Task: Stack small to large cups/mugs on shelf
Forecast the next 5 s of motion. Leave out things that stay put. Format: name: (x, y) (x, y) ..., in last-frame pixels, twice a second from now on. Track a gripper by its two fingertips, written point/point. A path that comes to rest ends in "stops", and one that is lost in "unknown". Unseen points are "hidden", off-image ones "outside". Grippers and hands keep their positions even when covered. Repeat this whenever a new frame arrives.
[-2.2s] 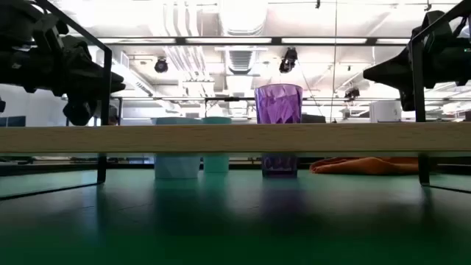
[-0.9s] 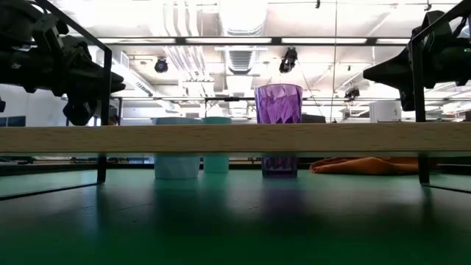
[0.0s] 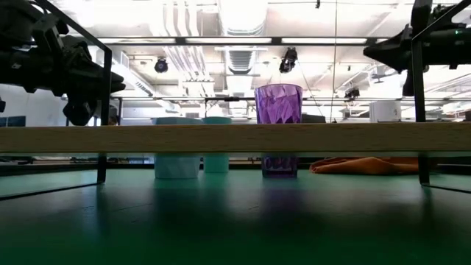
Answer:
robot's left gripper: (123, 94)/(122, 89) (123, 94)/(122, 89) (125, 87)/(124, 82) (128, 85)/(128, 80) (130, 30)/(129, 24) (64, 51)/(63, 49) outside outside outside outside outside
robot's right gripper: (362, 56)/(362, 56) (357, 63)/(357, 63) (363, 64)/(363, 64) (364, 65)/(364, 65) (364, 66)/(364, 66) (364, 66)/(364, 66) (364, 66)/(364, 66) (367, 69)/(367, 69) (369, 72)/(369, 72) stops

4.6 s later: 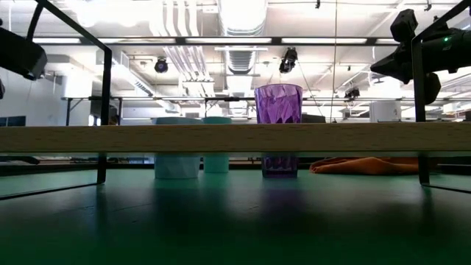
glossy black mug: hidden hidden (75, 3) (131, 2) (186, 5) (239, 6) (245, 15) (247, 28) (257, 48) (266, 56) (279, 57)
robot's left gripper: outside outside (57, 4)/(58, 3) (118, 1)/(119, 0) (159, 10)/(160, 10) (203, 10)/(204, 9) (201, 10)/(202, 9) (203, 32)/(205, 31) (200, 63)/(203, 62) (203, 72)/(214, 69) (209, 35)/(246, 17)
robot's right gripper: (369, 72)/(369, 72) (371, 73)/(371, 73) (370, 74)/(370, 74) (357, 73)/(357, 73) (350, 77)/(350, 77) (347, 68)/(347, 68) (347, 73)/(347, 73) (349, 60)/(349, 60) outside outside outside

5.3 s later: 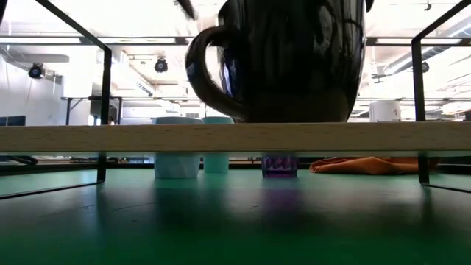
glossy black mug: (286, 57) (286, 57) (300, 54) (309, 53) (311, 53) (311, 53) (311, 53) (318, 52) (388, 50) (440, 50) (442, 50)
robot's left gripper: (193, 13)/outside (142, 70)/(167, 57) (188, 97)/(222, 73) (217, 92)/(252, 61) (209, 71)/(242, 39) (171, 83)/(196, 65) (174, 75)/(198, 57) (175, 75)/(200, 57) (172, 76)/(197, 58) (168, 78)/(192, 61) (165, 79)/(189, 62)
robot's right gripper: outside (299, 13)/(299, 15) (292, 38)/(292, 38) (316, 48)/(316, 49) (323, 29)/(324, 36) (305, 55)/(306, 68) (306, 50)/(305, 64) (315, 81)/(314, 88) (354, 89)/(354, 90) (395, 83)/(393, 85) (398, 82)/(393, 86)

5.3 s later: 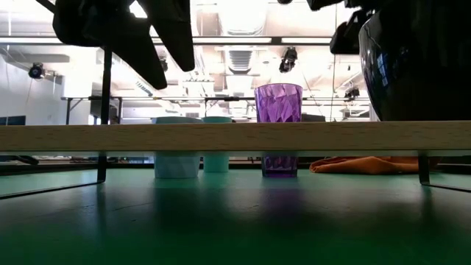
light blue faceted mug: (177, 147) (177, 147) (177, 147) (177, 147) (177, 147) (177, 147) (178, 147) (180, 146) (180, 146) (180, 145) (191, 136)
robot's left gripper: (163, 82)/(186, 66) (207, 4)/outside (180, 32)/(193, 20) (168, 85)/(170, 81) (176, 114)/(174, 111) (170, 135)/(168, 132) (159, 128)/(156, 118) (170, 126)/(168, 116) (182, 128)/(183, 122) (183, 125)/(183, 124) (192, 118)/(192, 118)
robot's right gripper: (400, 68)/(387, 80) outside/(314, 8) outside/(324, 2) (299, 9)/(306, 21) (289, 33)/(297, 42) (275, 29)/(283, 39) (274, 35)/(282, 44) (275, 35)/(282, 44) (275, 35)/(282, 44) (276, 36)/(283, 45) (279, 37)/(285, 45)

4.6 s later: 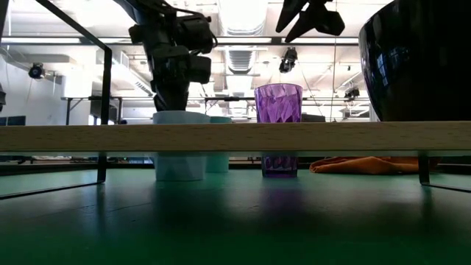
light blue faceted mug: (180, 145) (194, 133) (189, 118) (192, 70) (211, 44) (238, 56) (256, 58) (265, 63) (265, 63) (271, 61) (263, 66)
robot's left gripper: (184, 126)/(184, 126) (193, 110)/(193, 110) (186, 97)/(186, 97) (185, 48)/(185, 48) (187, 22)/(187, 22) (195, 32)/(195, 32) (215, 32)/(215, 32) (219, 25)/(234, 12) (192, 28)/(202, 20) (204, 16)/(205, 15) (216, 31)/(217, 30)
robot's right gripper: (276, 36)/(283, 44) (280, 36)/(286, 44) (289, 36)/(295, 43) (298, 48)/(304, 53) (299, 46)/(302, 52) (308, 28)/(309, 39) (318, 4)/(318, 19) (321, 0)/(321, 16) (319, 4)/(320, 19) (320, 8)/(320, 22) (329, 17)/(329, 30)

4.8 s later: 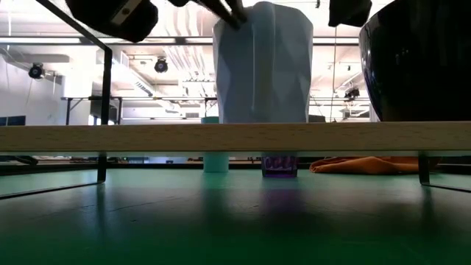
light blue faceted mug: (263, 66) (263, 66) (268, 66) (287, 63) (287, 63) (287, 63) (293, 57) (300, 51) (308, 47) (316, 44) (316, 44)
robot's left gripper: (232, 17)/(233, 16) (186, 64)/(187, 64) (209, 77)/(210, 77) (236, 74)/(236, 74) (231, 75)/(232, 75) (231, 74)/(232, 73) (243, 65)/(243, 64) (239, 55)/(240, 54) (234, 40)/(234, 39) (230, 42)/(231, 41) (198, 23)/(203, 19)
robot's right gripper: (328, 15)/(327, 28) (327, 16)/(327, 29) (320, 14)/(321, 28) (323, 16)/(325, 29) (326, 29)/(328, 46) (312, 82)/(313, 90) (297, 68)/(297, 68) (299, 58)/(299, 58) (294, 63)/(294, 63) (298, 70)/(298, 70) (273, 10)/(275, 16)

